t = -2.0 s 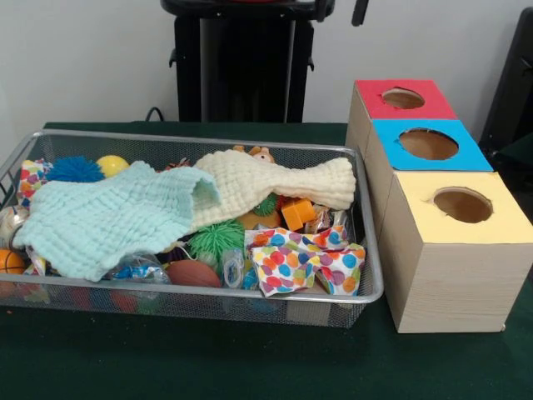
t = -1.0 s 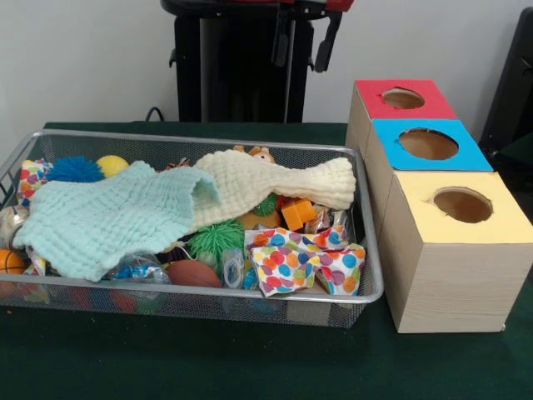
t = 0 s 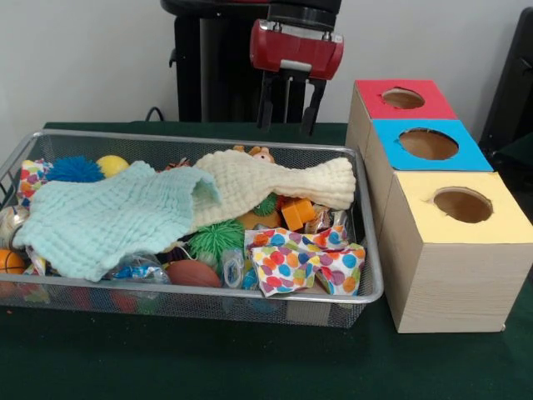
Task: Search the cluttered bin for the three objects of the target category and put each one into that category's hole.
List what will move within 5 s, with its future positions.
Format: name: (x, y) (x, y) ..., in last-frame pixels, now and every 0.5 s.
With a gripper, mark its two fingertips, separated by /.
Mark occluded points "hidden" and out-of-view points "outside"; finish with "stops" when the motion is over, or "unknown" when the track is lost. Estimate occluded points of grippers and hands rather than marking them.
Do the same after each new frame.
gripper: (299, 134)/(266, 129) (296, 151)/(263, 146) (297, 154)/(263, 149) (296, 167)/(259, 161) (295, 188)/(255, 182) (290, 217)/(248, 211) (300, 236)/(257, 230) (302, 251)/(261, 246) (318, 266)/(279, 261) (326, 277)/(291, 271) (314, 269)/(283, 262)

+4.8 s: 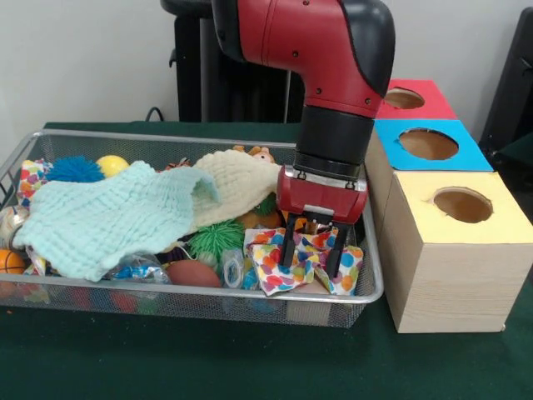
crumpled polka-dot paper: (303, 261) (299, 258) (296, 253) (304, 221) (315, 164) (329, 131) (362, 118) (407, 107) (417, 115) (426, 122) (427, 125)
gripper: (316, 271)/(283, 264) (304, 266)/(278, 260) (279, 260)/(279, 260) (307, 208)/(307, 208) (304, 148)/(304, 148) (327, 124)/(327, 124) (369, 116)/(369, 116) (411, 109)/(411, 109) (423, 118)/(423, 118) (427, 141)/(427, 141) (416, 159)/(416, 159)

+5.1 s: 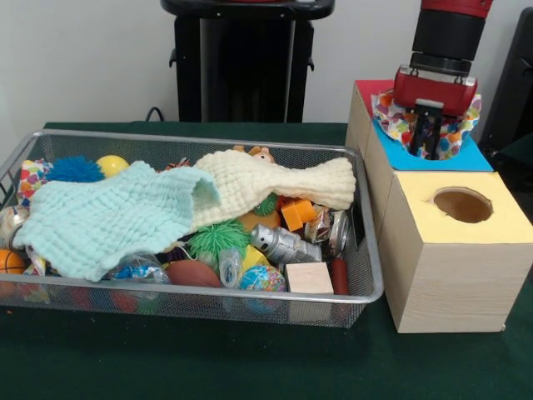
crumpled polka-dot paper: (426, 126) (422, 135) (422, 134) (423, 130) (424, 128) (423, 129) (423, 129) (425, 131) (427, 135) (426, 139) (426, 140)
gripper: (416, 158)/(416, 158) (400, 181)/(400, 181) (424, 187)/(399, 182) (427, 186)/(398, 180) (435, 147)/(406, 141) (414, 128)/(414, 128) (410, 132)/(410, 132) (407, 146)/(407, 146) (410, 160)/(410, 160) (411, 173)/(411, 173) (413, 173)/(413, 173)

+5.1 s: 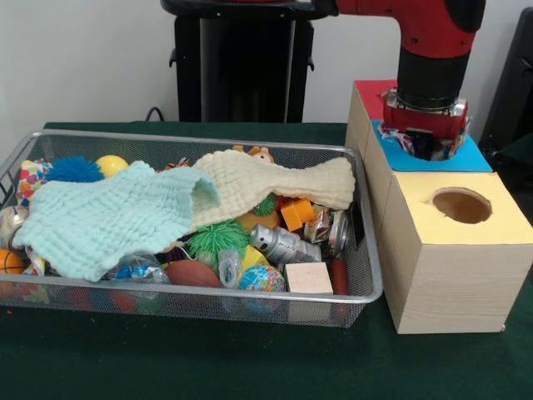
gripper: (414, 174)/(414, 174) (423, 189)/(423, 189) (417, 178)/(417, 178) (398, 175)/(398, 175) (410, 147)/(410, 147) (437, 118)/(437, 118) (452, 75)/(452, 75) (409, 33)/(409, 33) (339, 37)/(339, 37) (257, 70)/(257, 70) (223, 92)/(223, 92)

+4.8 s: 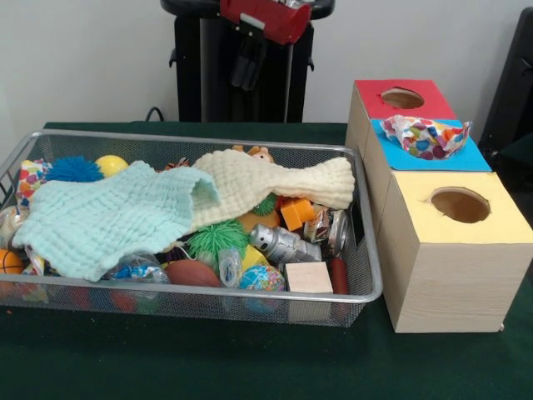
gripper: (235, 82)/(235, 82) (210, 99)/(210, 99) (194, 111)/(194, 111) (164, 113)/(164, 113) (146, 107)/(146, 107) (127, 99)/(127, 99) (120, 103)/(120, 103) (116, 105)/(116, 105) (97, 109)/(97, 109) (51, 130)/(51, 130) (31, 156)/(31, 156)

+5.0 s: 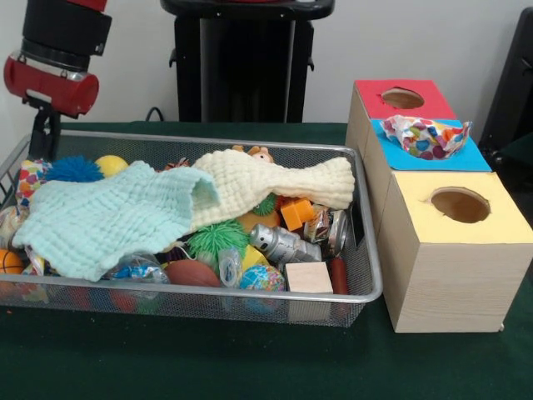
gripper: (31, 156)/(31, 156) (76, 175)/(76, 175) (97, 179)/(97, 179) (73, 159)/(73, 159) (61, 140)/(40, 131) (53, 141)/(26, 127) (52, 154)/(28, 140) (63, 161)/(42, 147) (56, 163)/(37, 149) (52, 170)/(35, 157) (56, 179)/(39, 167)

